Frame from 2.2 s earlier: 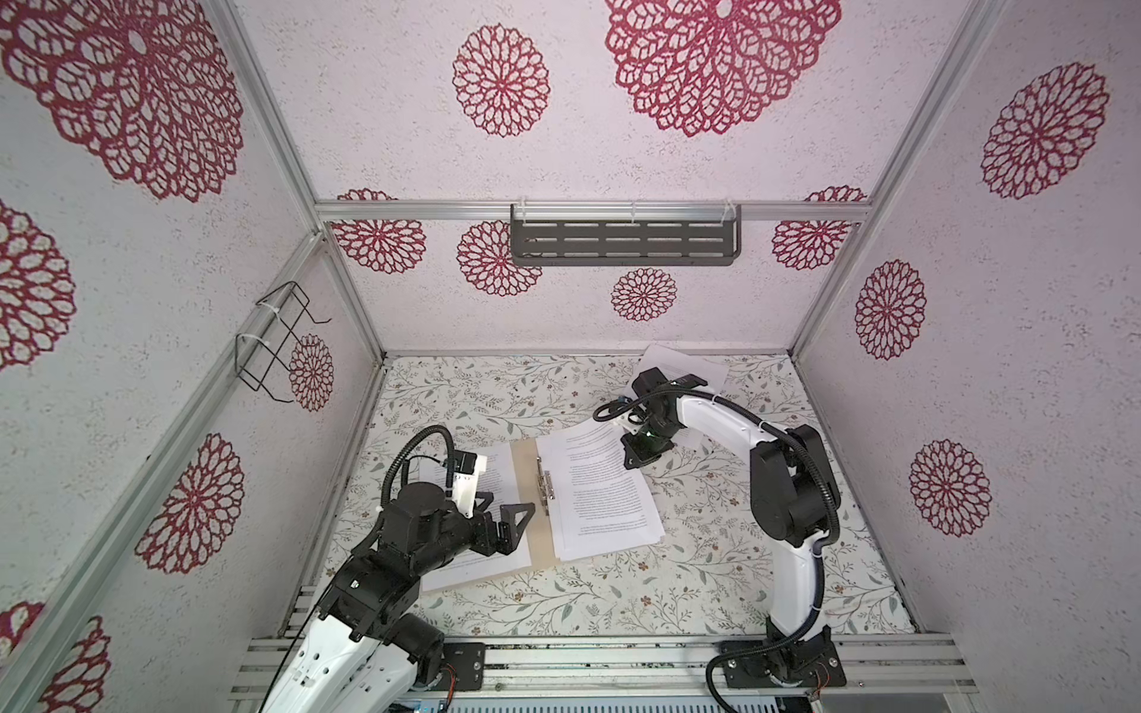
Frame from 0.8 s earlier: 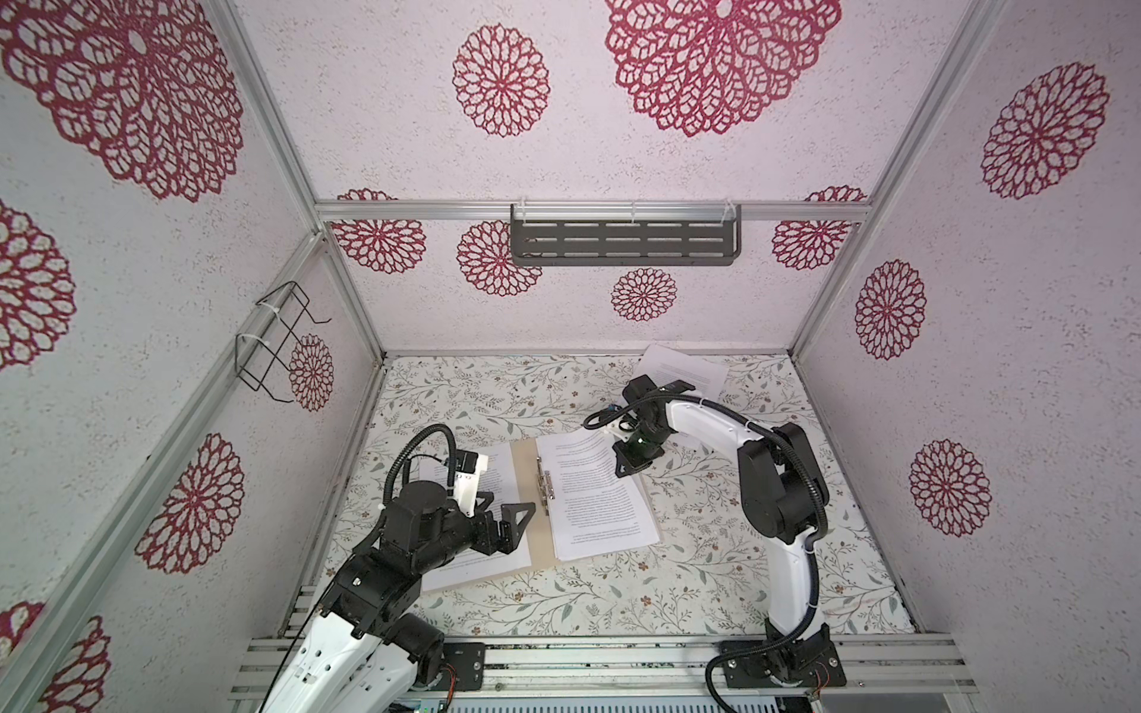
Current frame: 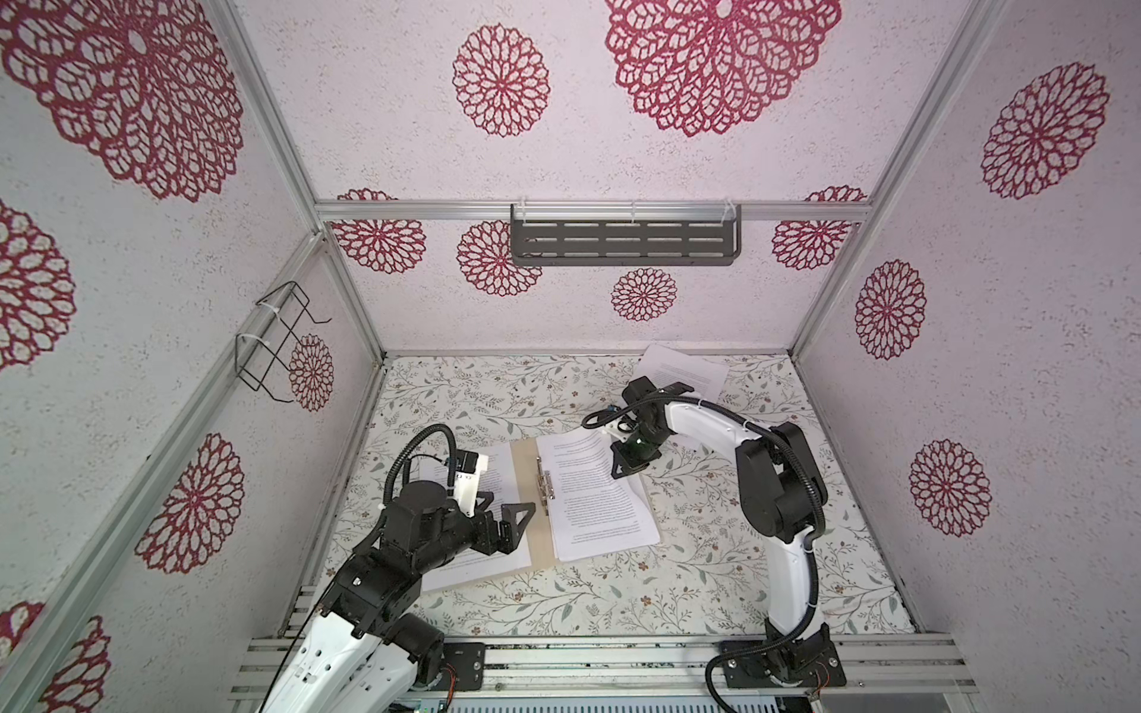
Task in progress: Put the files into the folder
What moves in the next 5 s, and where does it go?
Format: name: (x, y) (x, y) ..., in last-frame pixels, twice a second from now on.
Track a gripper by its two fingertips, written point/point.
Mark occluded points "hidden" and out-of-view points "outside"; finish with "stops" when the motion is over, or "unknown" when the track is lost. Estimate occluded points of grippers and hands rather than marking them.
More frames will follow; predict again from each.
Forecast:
printed paper sheet: (676, 381) (676, 381) (676, 381) (676, 381) (674, 389) (671, 401) (678, 401) (712, 434) (717, 438) (717, 440) (720, 456)
robot's left gripper: (496, 497)/(536, 509) (496, 497)/(536, 508) (496, 497)/(536, 508) (496, 497)/(536, 508) (495, 498)/(536, 507) (509, 481)/(551, 476) (556, 463)/(597, 460) (606, 460)/(649, 466) (642, 467)/(684, 476) (656, 449)/(697, 457) (656, 454)/(695, 461)
robot's right gripper: (615, 476)/(616, 475) (613, 477)/(617, 475) (612, 481)/(624, 477) (620, 471)/(640, 463) (652, 379)/(692, 382) (642, 388)/(677, 396) (671, 411)/(703, 427) (706, 461)/(735, 486) (721, 438)/(751, 458) (709, 397)/(722, 403) (694, 412)/(705, 414)

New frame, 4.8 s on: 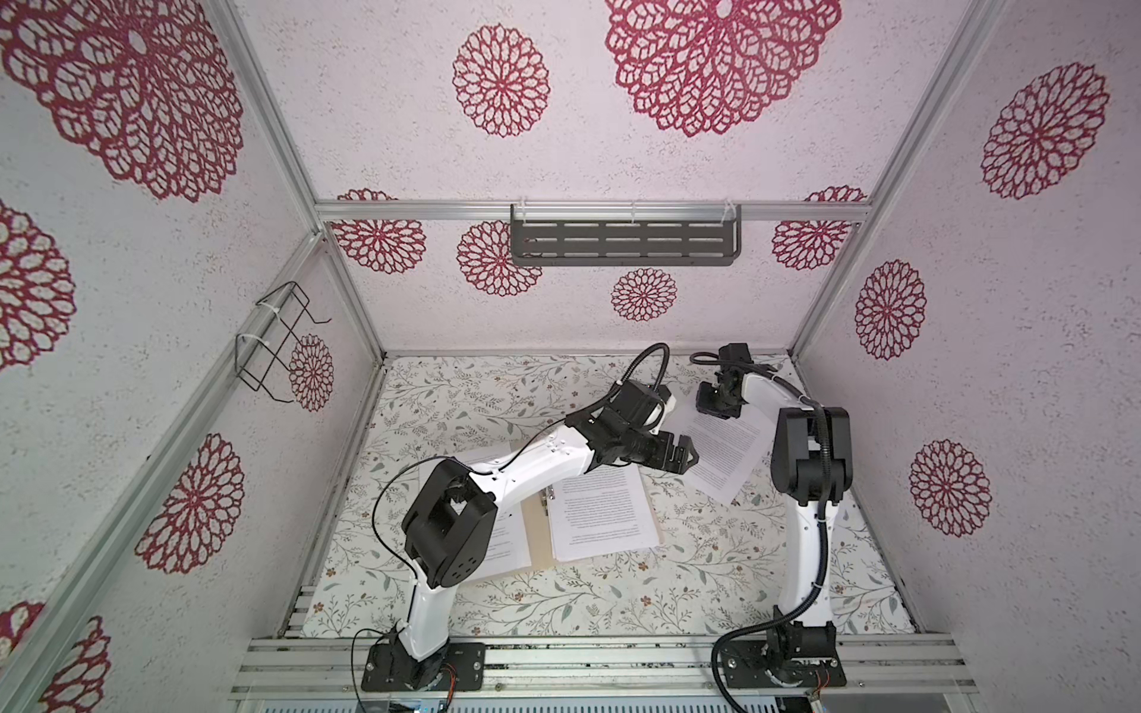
printed paper sheet: (718, 442) (721, 477) (724, 496) stops
robot's left gripper: (657, 451)/(697, 458) (658, 457)/(696, 464) (670, 487)/(708, 498) (686, 507)/(723, 520) stops
robot's right gripper: (698, 407)/(709, 410) (694, 437)/(703, 438) (694, 457)/(716, 463) (745, 437)/(772, 455) (760, 465)/(787, 486) (754, 482)/(780, 504) (746, 484)/(767, 506) (740, 488)/(760, 511) (754, 492)/(783, 517) (750, 481)/(776, 504) (738, 491)/(762, 517)

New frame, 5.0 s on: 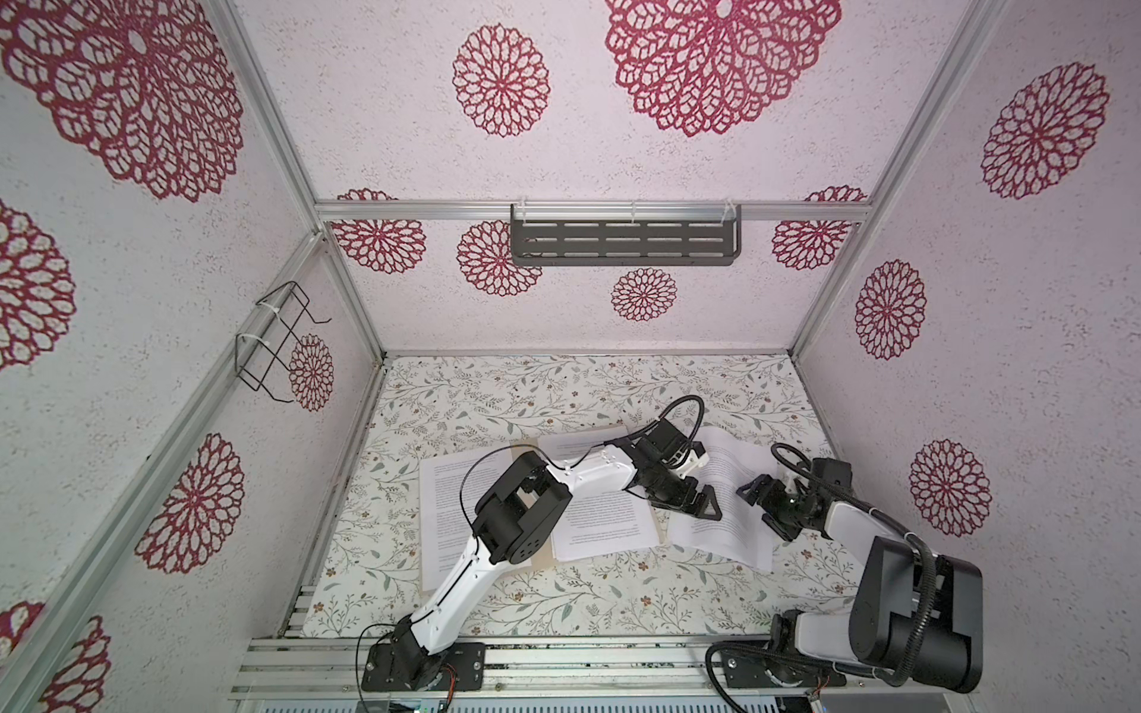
printed paper sheet: (724, 496) (724, 492) (724, 489) (720, 479) (715, 472) (715, 477) (719, 484) (722, 491) stops
robot's right gripper: (738, 491)/(762, 517) (728, 481)/(745, 510) (725, 486)/(739, 518) (719, 457)/(730, 485) (715, 438)/(721, 459) (710, 454)/(722, 475) (703, 476)/(721, 498) (725, 472)/(744, 495) (749, 483)/(769, 514) (756, 483)/(773, 516) (767, 506)/(773, 517)

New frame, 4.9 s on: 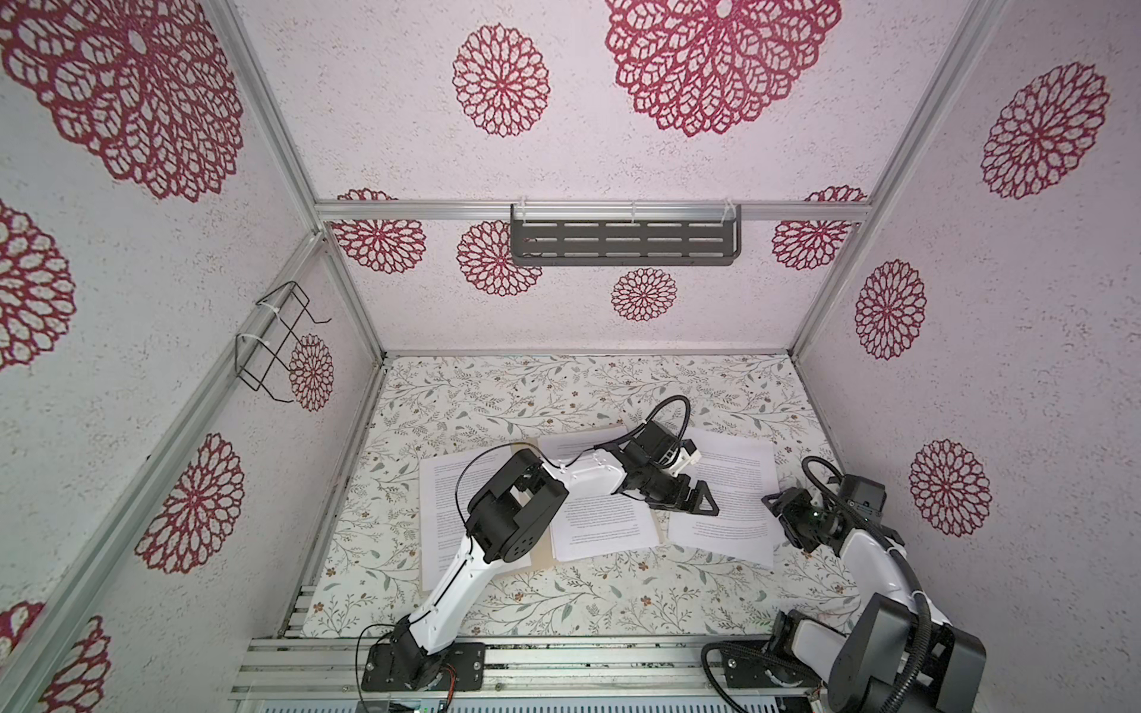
printed paper sheet: (724, 496) (729, 482) (726, 462) (648, 406) (615, 451) (607, 475) (602, 482) (598, 490) stops
robot's left gripper: (683, 508)/(715, 512) (683, 480)/(716, 482) (614, 405)/(653, 416) (509, 435)/(554, 444) (501, 454)/(547, 464) (498, 469)/(543, 479) (503, 473)/(546, 483) stops
robot's right gripper: (764, 499)/(776, 518) (776, 501)/(777, 502) (741, 423)/(742, 424) (631, 385)/(633, 385) (657, 464)/(659, 464) (645, 486)/(646, 486) (643, 496)/(644, 496) (640, 500)/(641, 501) (636, 501)/(637, 501) stops

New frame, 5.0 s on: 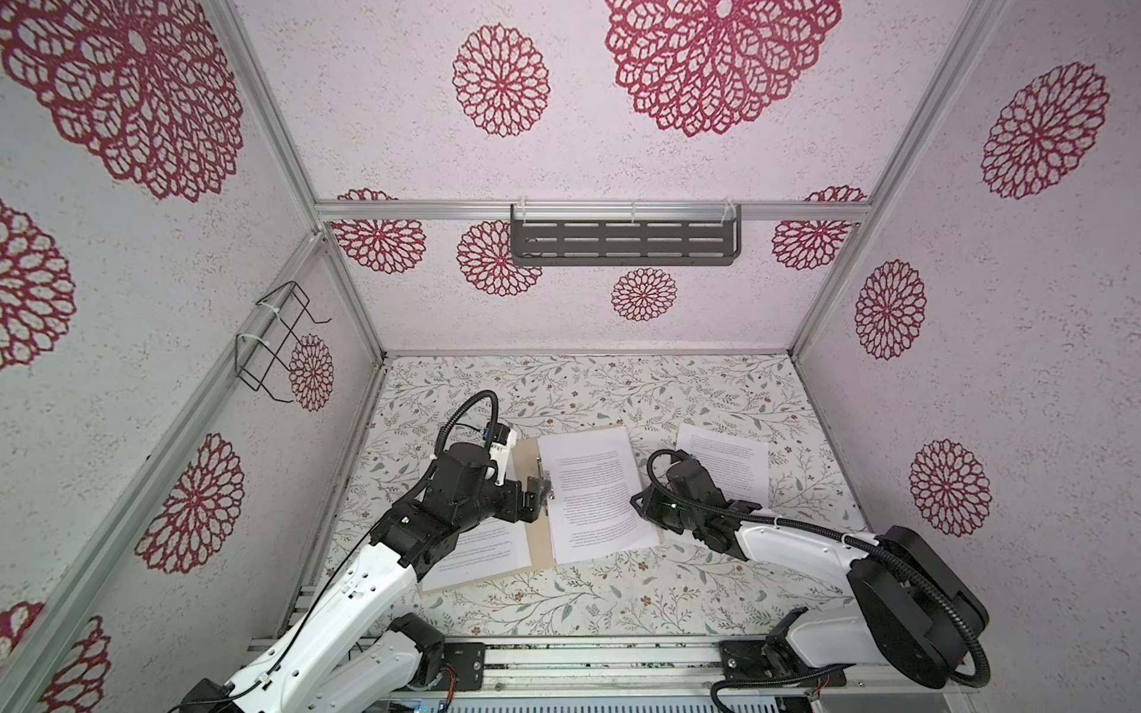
robot's left gripper: (506, 475)/(549, 486) (506, 476)/(549, 486) (567, 470)/(607, 480) (674, 496)/(712, 511) (683, 508)/(720, 520) (680, 507)/(717, 517) (680, 506)/(716, 515) (679, 506)/(715, 513) (679, 506)/(715, 512) (679, 506)/(715, 512) (681, 497)/(715, 502)
robot's right gripper: (631, 500)/(638, 504) (630, 496)/(667, 512) (725, 444)/(763, 467) (753, 431)/(785, 455) (744, 424)/(775, 444) (736, 428)/(767, 446) (731, 448)/(762, 469) (730, 469)/(753, 492) (740, 481)/(755, 494) (747, 482)/(757, 491) (756, 482)/(757, 483)

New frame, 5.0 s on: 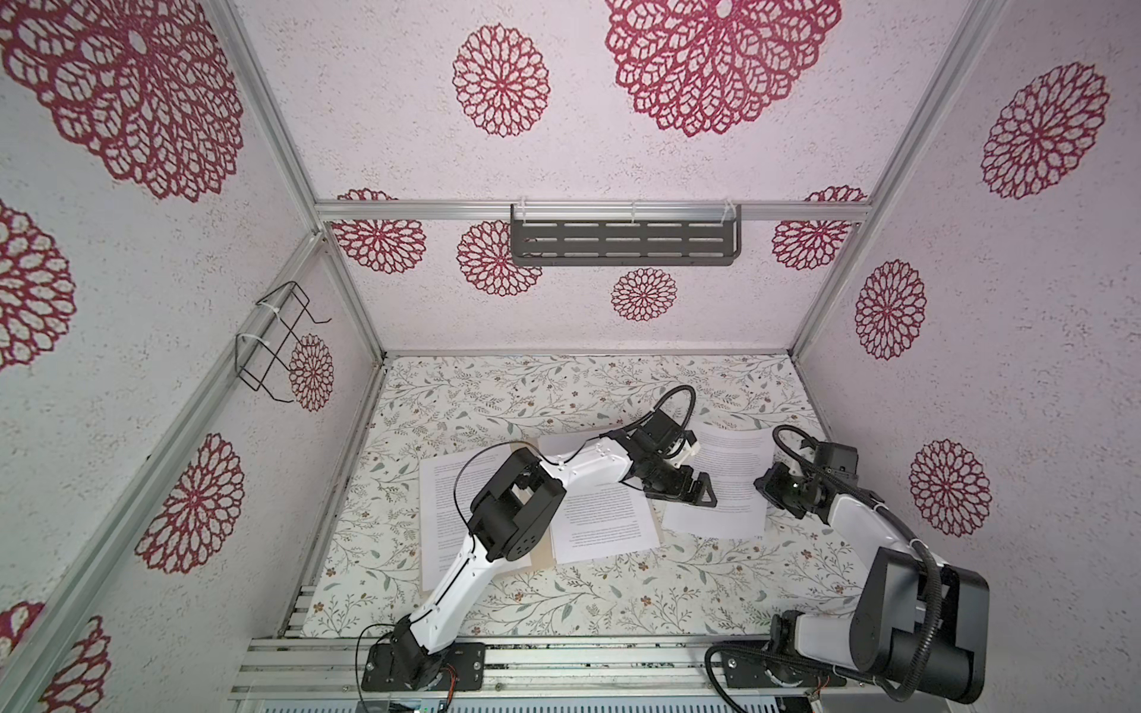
printed paper sheet: (717, 481) (727, 476) (702, 437) (631, 412) (605, 462) (598, 485) stops
robot's left gripper: (681, 497)/(715, 502) (647, 408)/(677, 414) (511, 439)/(555, 446) (481, 456)/(528, 467) (485, 458)/(531, 469) (492, 461)/(536, 472) (497, 466)/(541, 476) (499, 467)/(541, 477) (499, 468)/(542, 477) (512, 490)/(528, 487) (534, 496)/(536, 495)
robot's right gripper: (756, 482)/(757, 483) (761, 471)/(762, 471) (716, 413)/(717, 414) (629, 395)/(630, 394) (633, 446)/(634, 446) (621, 471)/(622, 472) (622, 479)/(623, 479) (619, 478)/(621, 479) (617, 479)/(639, 483) (630, 458)/(659, 463) (635, 452)/(664, 459)

